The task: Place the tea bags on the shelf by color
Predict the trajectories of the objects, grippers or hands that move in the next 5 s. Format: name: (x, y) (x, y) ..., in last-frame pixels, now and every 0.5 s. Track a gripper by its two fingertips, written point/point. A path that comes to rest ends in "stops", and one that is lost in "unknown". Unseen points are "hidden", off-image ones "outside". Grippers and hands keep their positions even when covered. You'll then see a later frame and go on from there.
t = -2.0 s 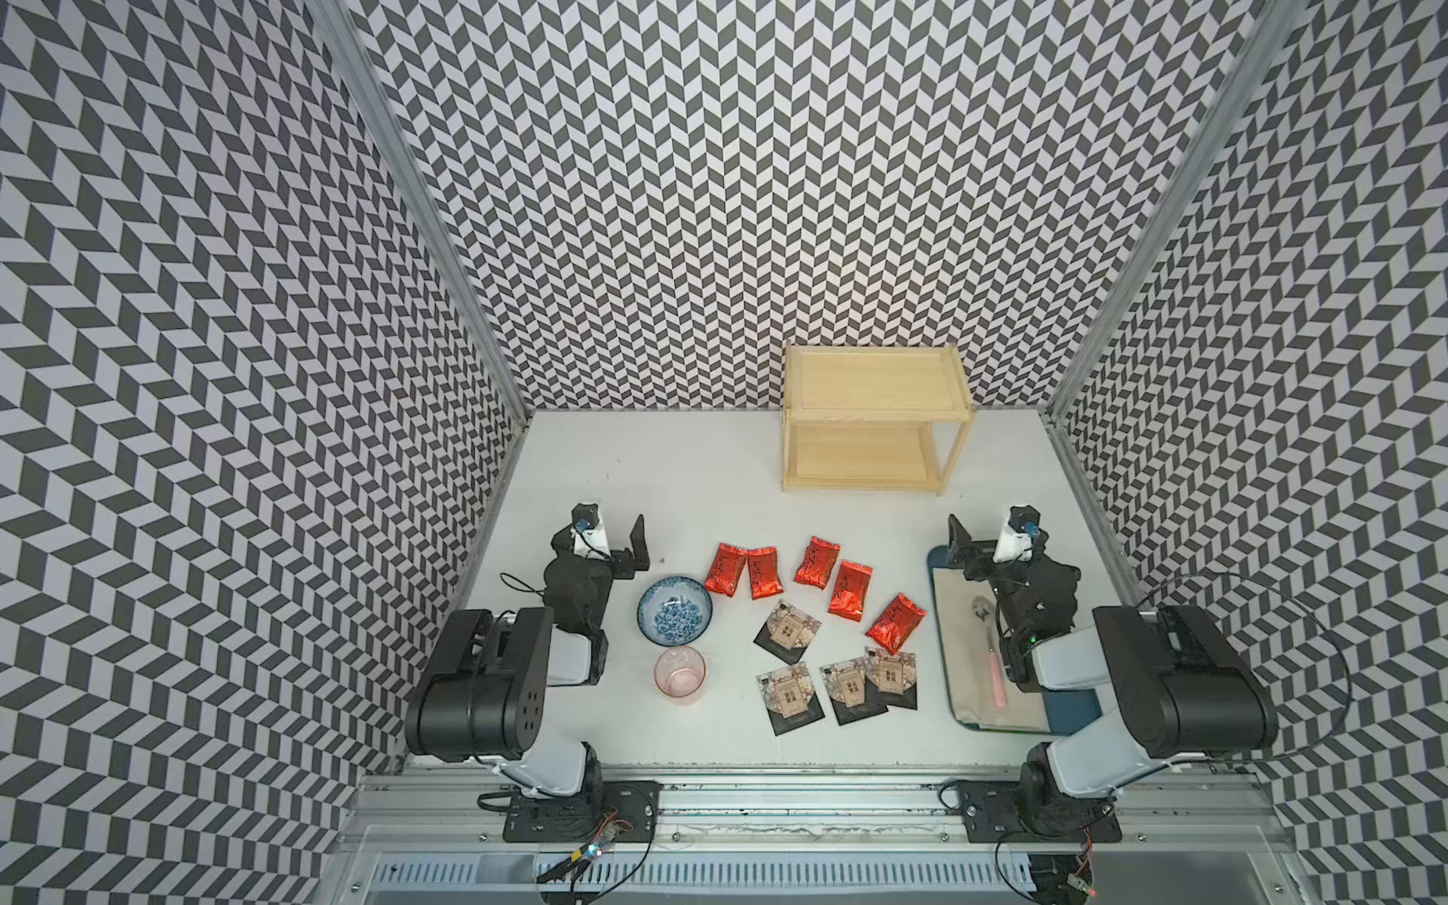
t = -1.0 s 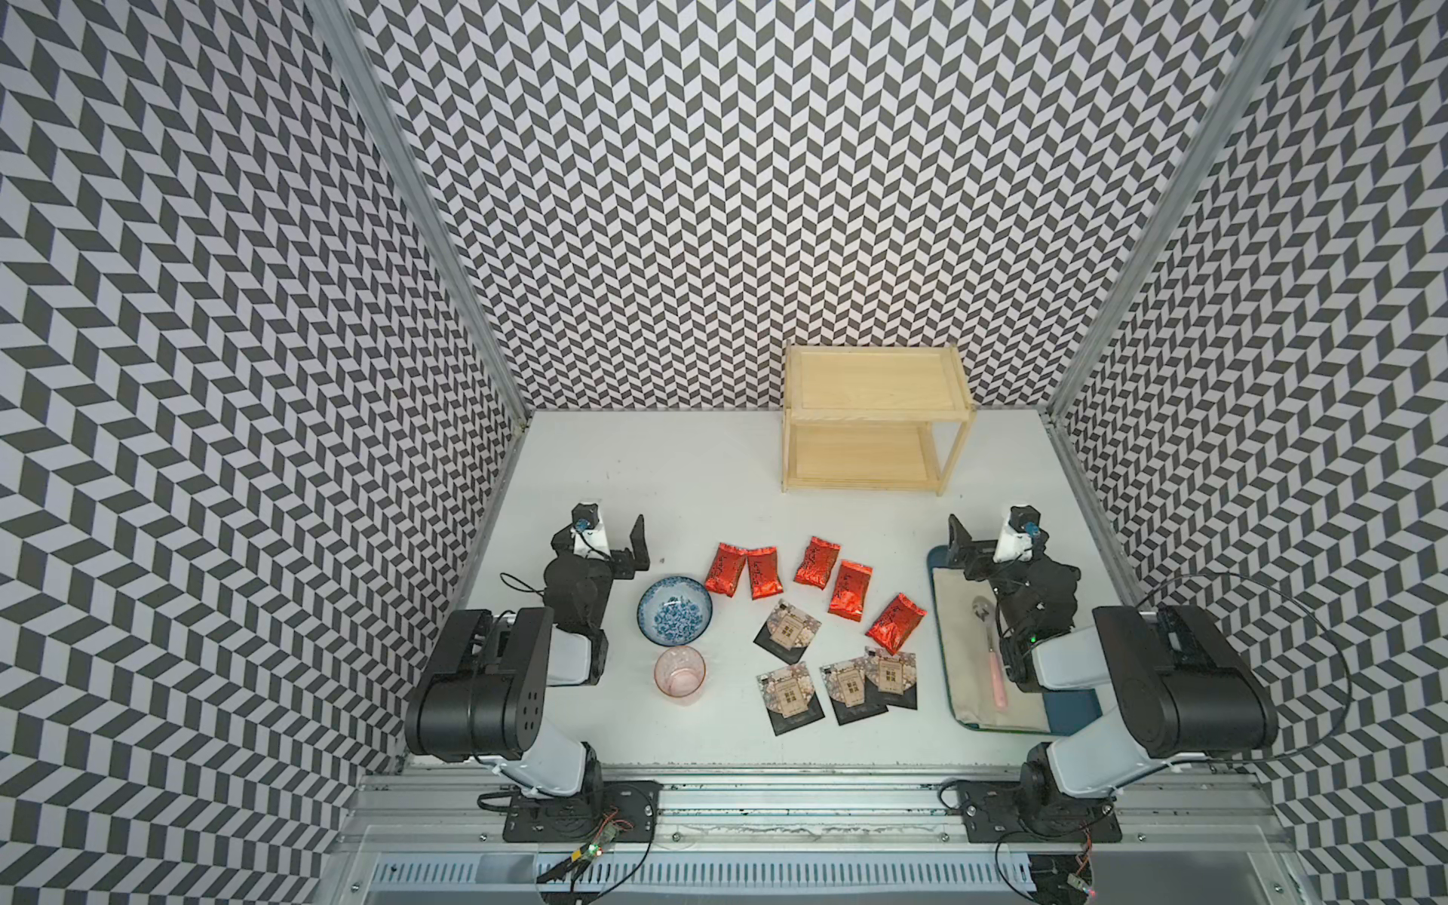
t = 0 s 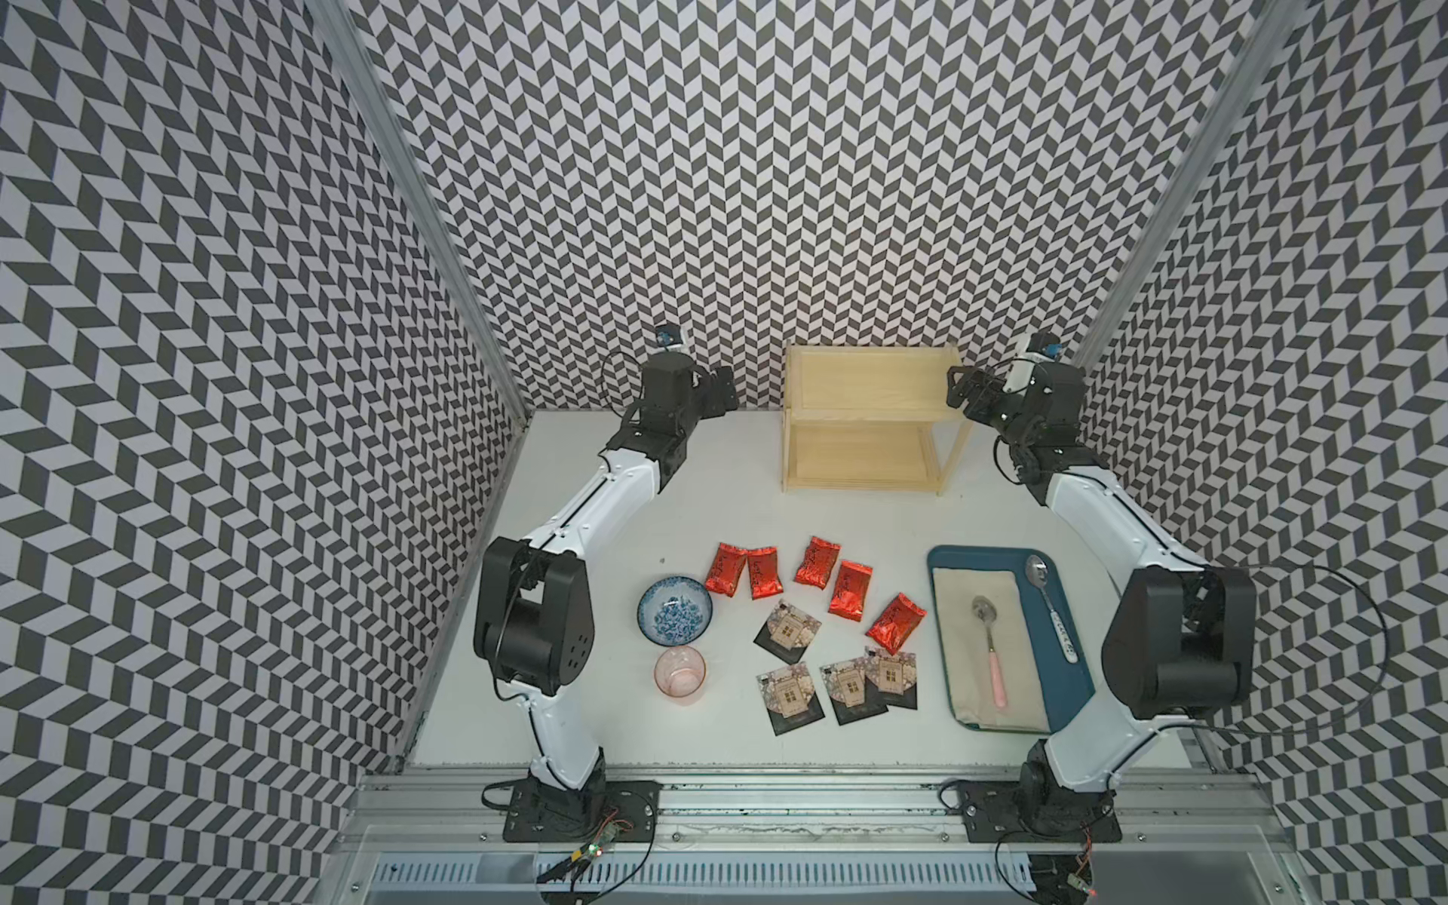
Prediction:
wooden two-tier shelf: (876, 419) (873, 419) (862, 419) (823, 430) (814, 451) stops
left gripper: (685, 369)/(731, 367) (794, 367)/(808, 378) (790, 378)/(808, 389) (749, 396)/(767, 410) (738, 413)/(755, 424) (737, 416)/(753, 427) (733, 411)/(751, 419) (695, 398)/(720, 391) (687, 468)/(712, 466) (712, 498)/(743, 496) (717, 502)/(749, 500)
right gripper: (950, 369)/(977, 373) (939, 385)/(962, 376) (928, 389)/(950, 378) (887, 400)/(909, 387) (883, 418)/(905, 406) (884, 423)/(905, 411) (884, 419)/(906, 408) (901, 387)/(928, 382) (893, 484)/(917, 482) (878, 578)/(896, 589) (876, 606)/(894, 620)

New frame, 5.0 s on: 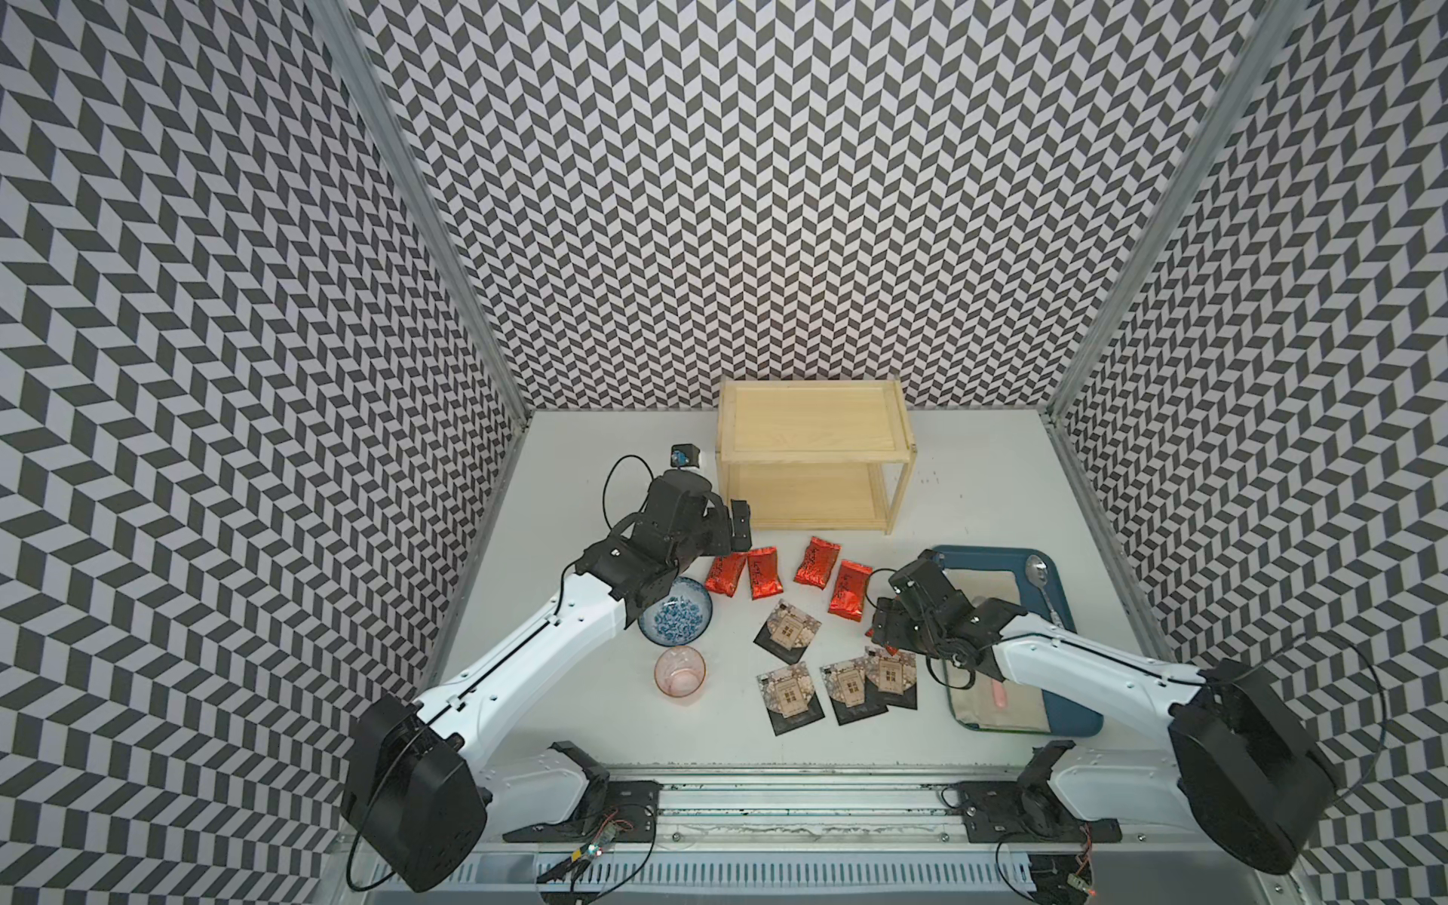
red tea bag: (896, 622) (896, 622) (897, 621) hidden (916, 511) (908, 466) (887, 428) (878, 419) (878, 423) (880, 423) hidden
right gripper: (876, 606)/(894, 620) (877, 606)/(897, 616) (884, 606)/(900, 611) (890, 594)/(903, 596) (902, 541)/(916, 542) (901, 467)/(915, 467) (880, 428)/(894, 428) (869, 416)/(882, 416) (866, 416)/(887, 416) (855, 400)/(882, 400) (857, 411)/(877, 411)

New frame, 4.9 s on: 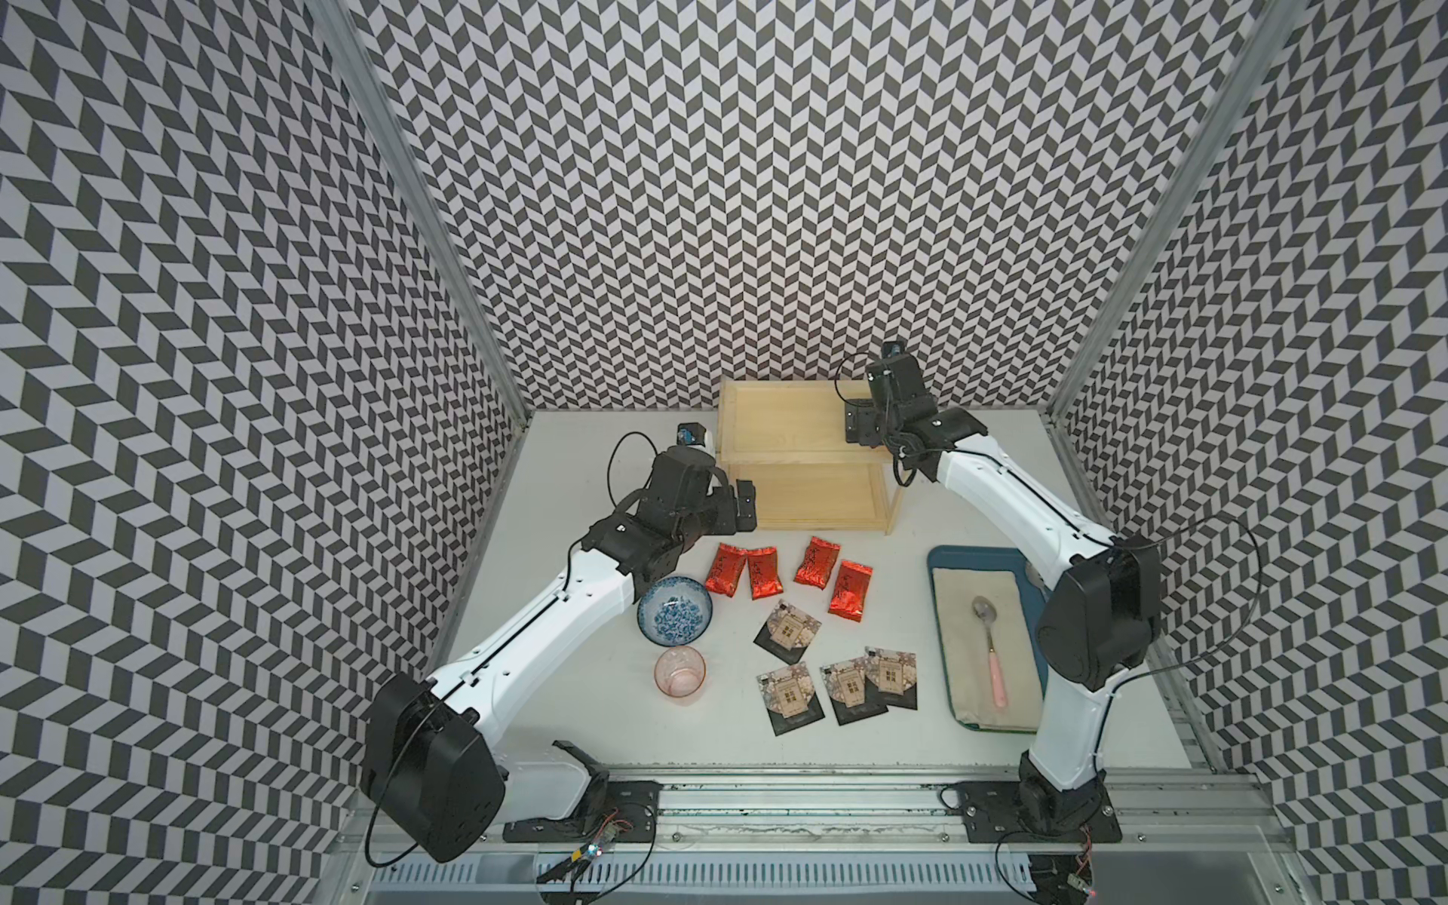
left gripper: (722, 480)/(753, 480) (722, 480)/(754, 480) (724, 482)/(755, 482) (724, 482)/(756, 482) (724, 482)/(756, 484) (721, 489)/(753, 490) (717, 498)/(749, 498) (713, 507)/(745, 505) stops
right gripper: (855, 412)/(876, 412) (861, 410)/(881, 410) (864, 410)/(884, 410) (868, 408)/(888, 408) (871, 405)/(895, 405) (860, 451)/(885, 453) (847, 509)/(872, 512) (833, 567)/(858, 572) (835, 578)/(858, 582) (842, 576)/(862, 579) (848, 575)/(866, 577)

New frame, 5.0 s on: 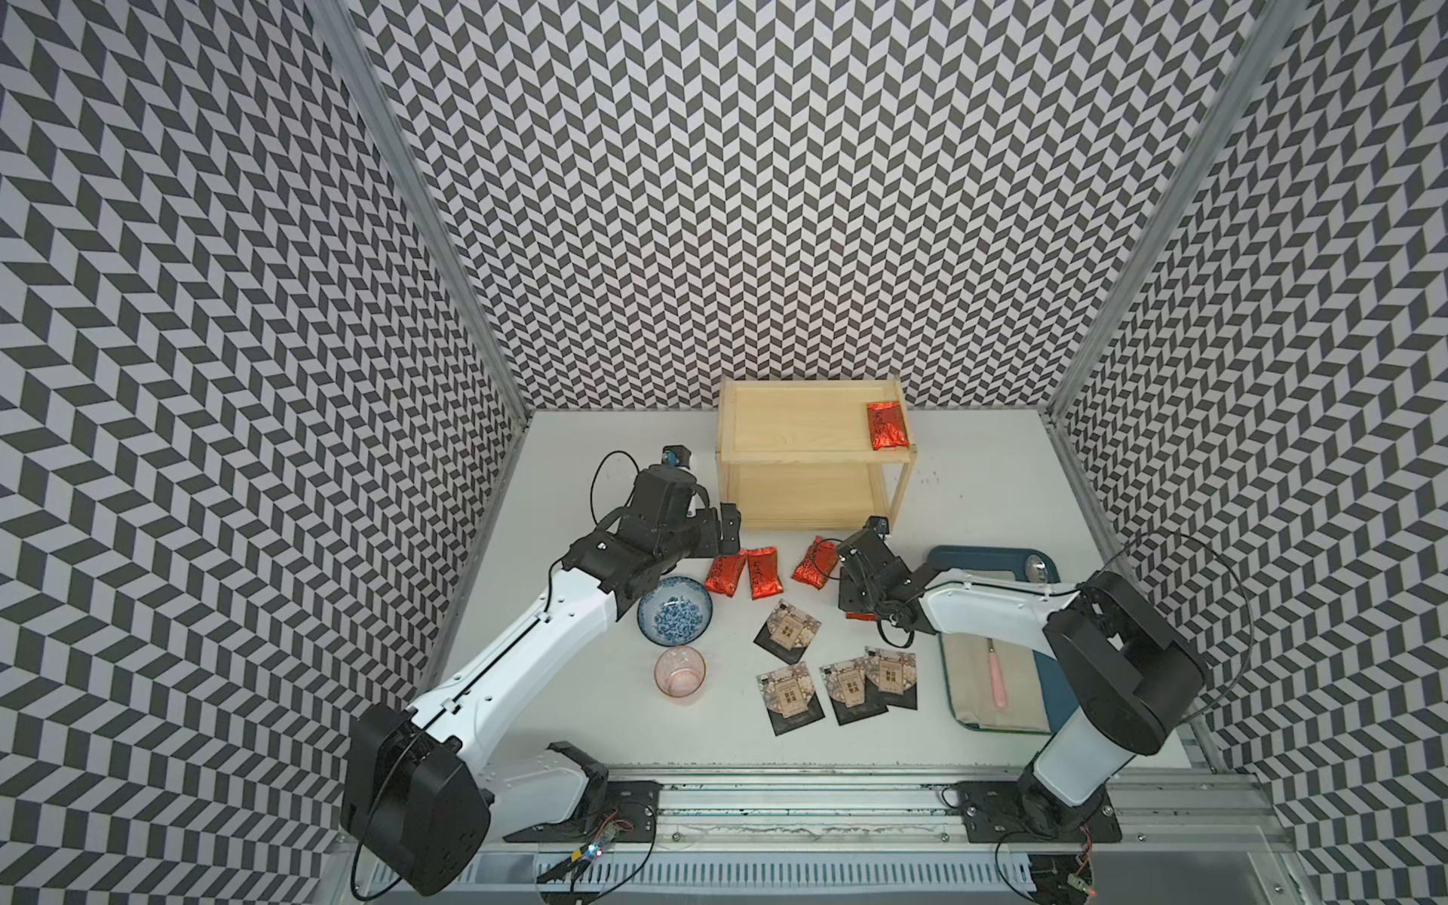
right gripper: (848, 575)/(866, 577) (854, 568)/(880, 571) (843, 581)/(870, 582) (851, 583)/(869, 583) (865, 566)/(881, 566) (879, 550)/(893, 550) (874, 517)/(888, 517) (856, 473)/(871, 473) (838, 430)/(854, 430) (833, 420)/(853, 420) (831, 417)/(857, 417)

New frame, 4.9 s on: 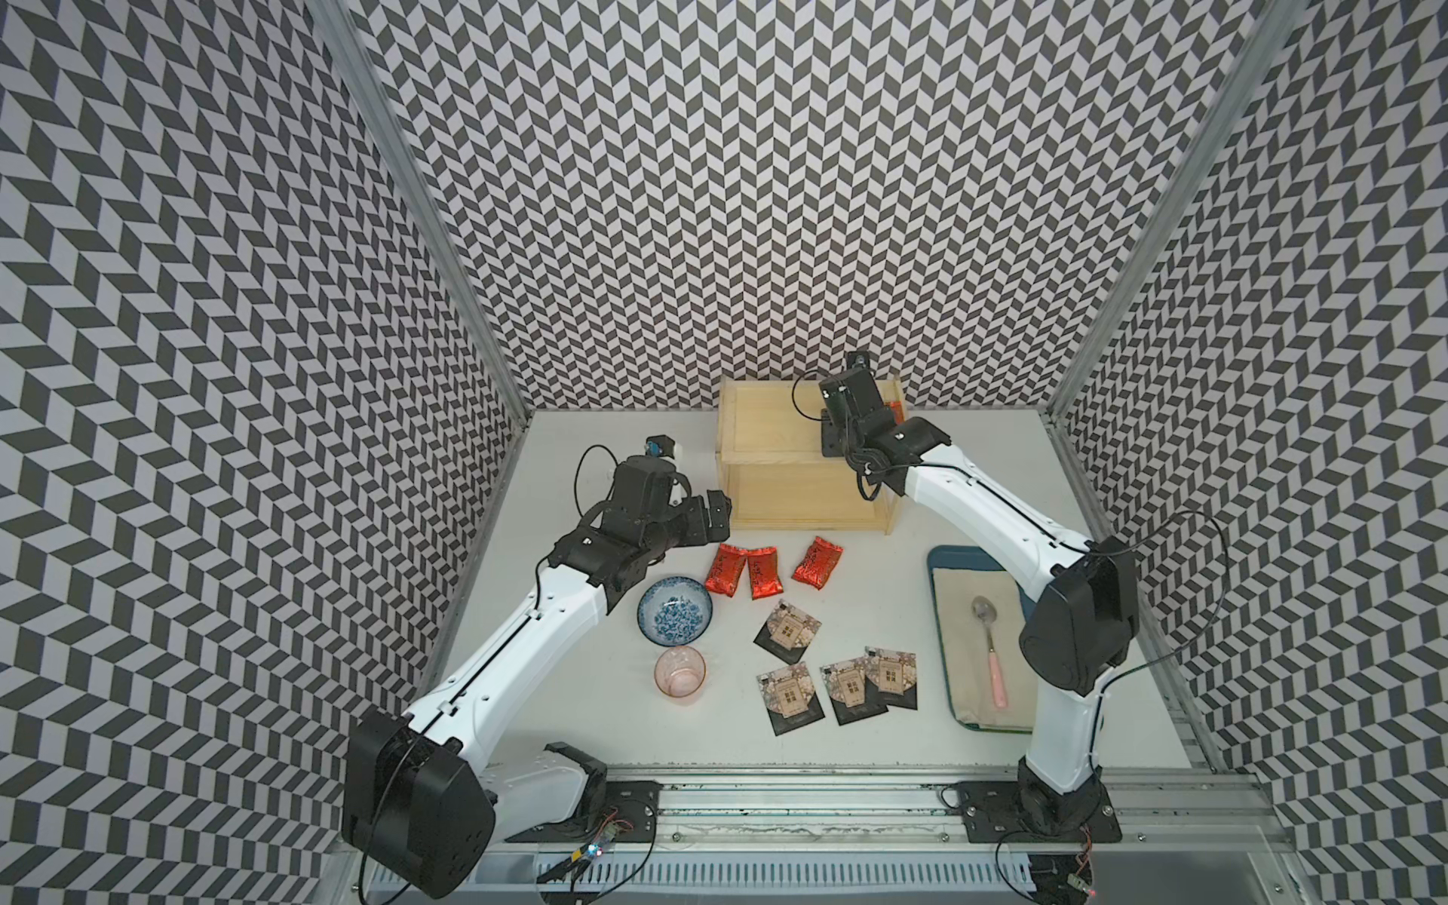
right gripper: (830, 419)/(855, 419) (835, 410)/(864, 410) (833, 559)/(860, 561) (803, 561)/(828, 568) (801, 559)/(822, 566) (799, 557)/(817, 564) (806, 559)/(821, 564) (821, 563)/(835, 567) (836, 563)/(851, 563) (846, 568)/(863, 562) (850, 575)/(867, 564)

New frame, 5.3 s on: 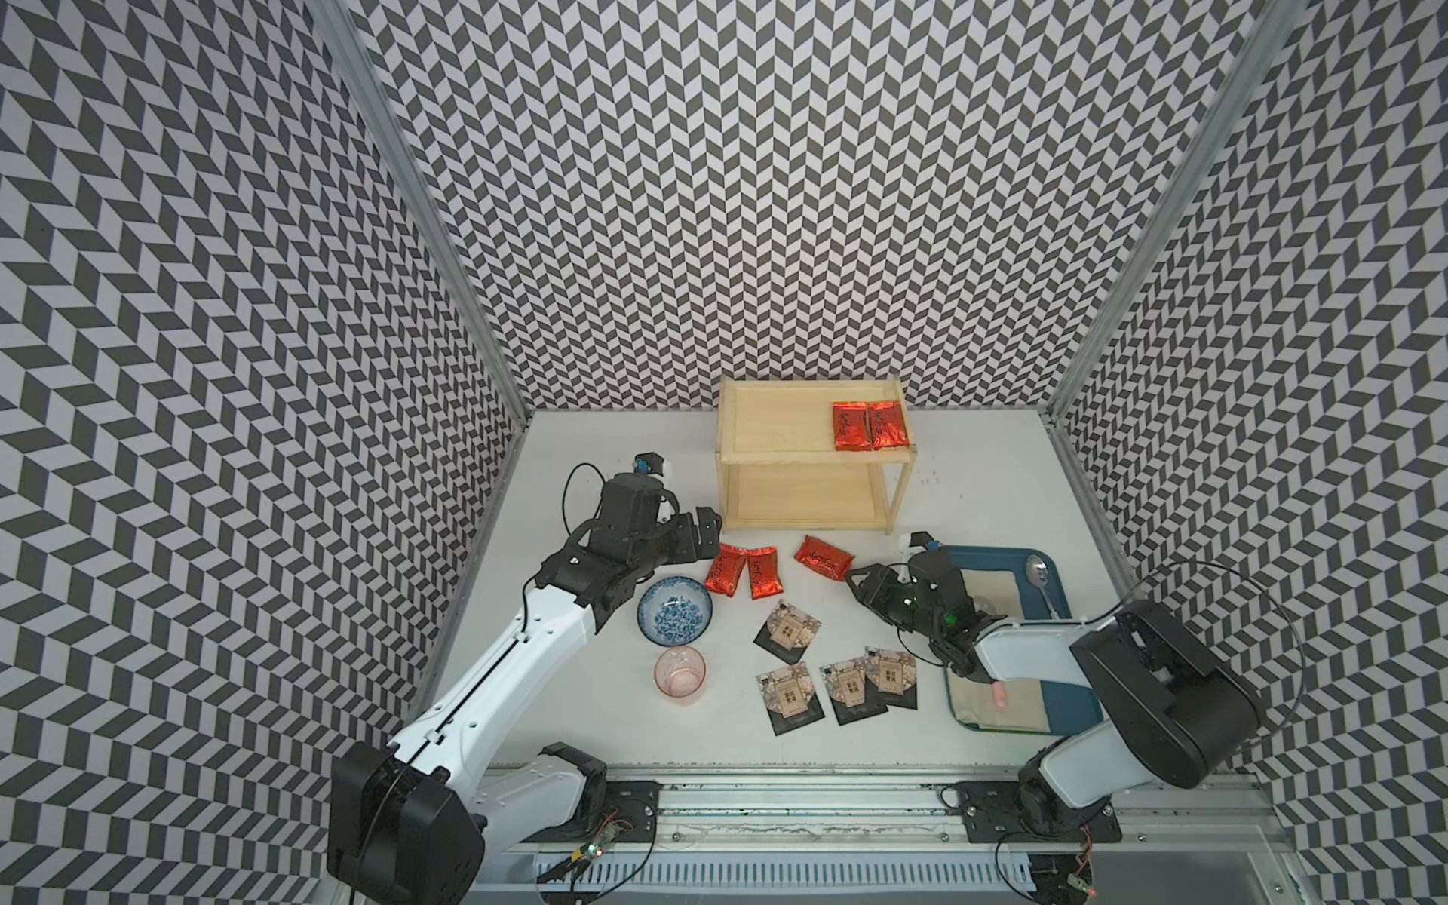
red tea bag: (823, 557) (823, 557) (823, 557) (842, 563) (855, 589) (848, 602) (846, 600) (846, 602) (844, 602) (839, 600) (853, 586)
right gripper: (848, 577)/(864, 566) (846, 575)/(860, 566) (842, 572)/(851, 568) (860, 577)/(869, 572) (874, 607)/(885, 600) (863, 616)/(877, 606) (847, 599)/(862, 589) (833, 596)/(848, 588) (828, 609)/(848, 597) (835, 602)/(848, 595) (848, 588)/(862, 581)

